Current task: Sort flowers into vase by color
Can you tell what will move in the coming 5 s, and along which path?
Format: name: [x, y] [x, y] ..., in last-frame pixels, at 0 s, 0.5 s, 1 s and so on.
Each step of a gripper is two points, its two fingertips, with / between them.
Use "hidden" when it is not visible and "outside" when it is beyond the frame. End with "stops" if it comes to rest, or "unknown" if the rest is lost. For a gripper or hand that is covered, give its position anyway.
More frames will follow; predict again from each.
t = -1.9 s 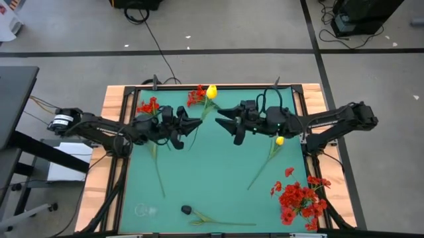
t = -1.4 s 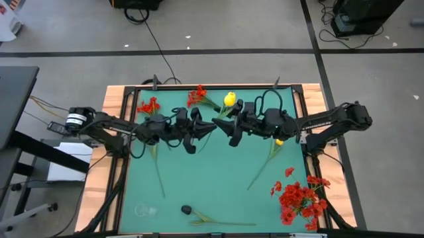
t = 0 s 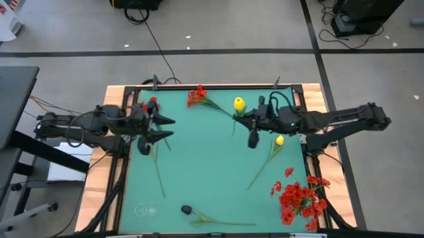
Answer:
yellow tulip: [238, 112] [264, 124] [297, 139] [306, 143] [316, 148] [317, 158] [317, 169] [321, 182] [319, 196] [318, 195] [318, 192]
robot's right gripper: [233, 116]/[233, 116] [259, 131]/[258, 130] [294, 147]/[293, 146] [325, 157]/[324, 156] [316, 162]/[315, 162] [313, 171]/[312, 171] [312, 184]/[311, 184] [313, 194]/[312, 194] [312, 205]/[311, 205] [314, 208]/[306, 206] [324, 204]/[311, 200]

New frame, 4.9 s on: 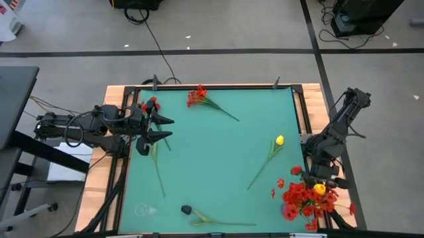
yellow tulip: [270, 157] [270, 157] [270, 157] [270, 157] [270, 157] [270, 157] [270, 157] [270, 158] [269, 154] [261, 140] [271, 134]
robot's right gripper: [322, 205]/[309, 201] [334, 197]/[320, 193] [322, 160]/[310, 149] [266, 115]/[267, 110] [249, 117]/[255, 117] [264, 141]/[272, 142] [267, 155]/[276, 156] [270, 157]/[277, 159] [273, 157]/[273, 157] [258, 143]/[259, 143] [269, 123]/[269, 122]

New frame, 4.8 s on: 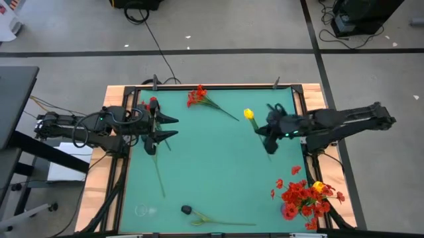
yellow tulip: [256, 129] [293, 141] [331, 154] [351, 165] [344, 175] [338, 184] [333, 193] [327, 200] [328, 197] [330, 194] [330, 194]
robot's right gripper: [256, 132]/[256, 132] [294, 132]/[294, 132] [343, 166]/[342, 165] [345, 172]/[344, 172] [339, 189]/[339, 189] [328, 195]/[328, 195] [321, 200]/[321, 200] [315, 207]/[315, 207] [324, 208]/[313, 207] [339, 201]/[322, 199] [354, 179]/[337, 169]

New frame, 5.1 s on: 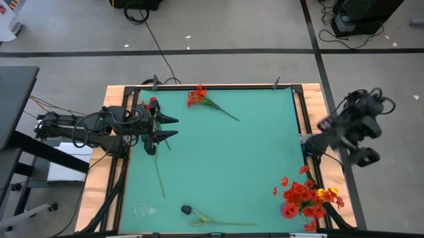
red flower bunch: [206, 100] [206, 100] [206, 100] [206, 100] [206, 100] [207, 100] [208, 98] [209, 97] [187, 74] [174, 76] [171, 80]
robot's left gripper: [178, 121]/[178, 132] [178, 121]/[178, 132] [178, 121]/[178, 132] [178, 121]/[178, 132] [178, 120]/[177, 131] [178, 120]/[177, 131] [178, 117]/[178, 126] [176, 109]/[178, 117] [173, 100]/[177, 106] [181, 96]/[183, 104] [188, 90]/[189, 98]
robot's right gripper: [350, 167]/[334, 153] [271, 125]/[272, 110] [231, 111]/[236, 103] [219, 108]/[224, 103] [212, 104]/[218, 100] [219, 110]/[225, 106] [224, 113]/[228, 108] [226, 112]/[226, 112] [202, 90]/[203, 90] [194, 105]/[194, 105] [193, 105]/[193, 105]

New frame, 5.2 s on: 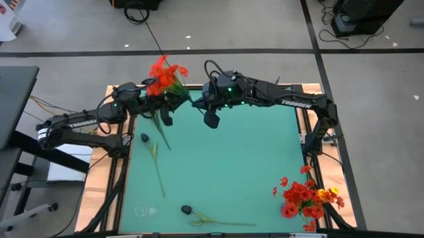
red flower bunch: [170, 82] [169, 86] [162, 90] [158, 94] [154, 98] [148, 101] [144, 104] [136, 104] [134, 114] [138, 132] [143, 149]
robot's left gripper: [188, 92]/[189, 96] [183, 99]/[183, 99] [175, 103]/[175, 103] [178, 103]/[178, 104] [176, 112]/[176, 112] [161, 112]/[161, 112] [158, 114]/[158, 115] [155, 113]/[155, 114] [126, 147]/[126, 147] [124, 160]/[124, 161] [154, 164]/[153, 164]
robot's right gripper: [193, 106]/[193, 105] [206, 99]/[206, 91] [243, 108]/[242, 102] [258, 109]/[257, 103] [256, 110]/[255, 104] [253, 105]/[253, 98] [252, 109]/[252, 102] stops

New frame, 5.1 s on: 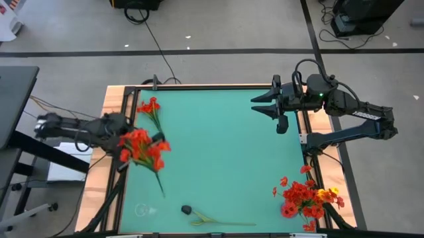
red flower bunch: [144, 153] [125, 165] [112, 181] [111, 196] [113, 201] [120, 203] [127, 203] [134, 202] stops
robot's left gripper: [155, 171]/[155, 172] [137, 189]/[136, 189] [128, 196]/[128, 197] [128, 203]/[127, 203] [131, 207]/[129, 209] [138, 203]/[124, 212] [129, 186]/[113, 198] [145, 123]/[147, 133] [167, 118]/[175, 121] [160, 119]/[169, 117] [157, 125]/[165, 122]

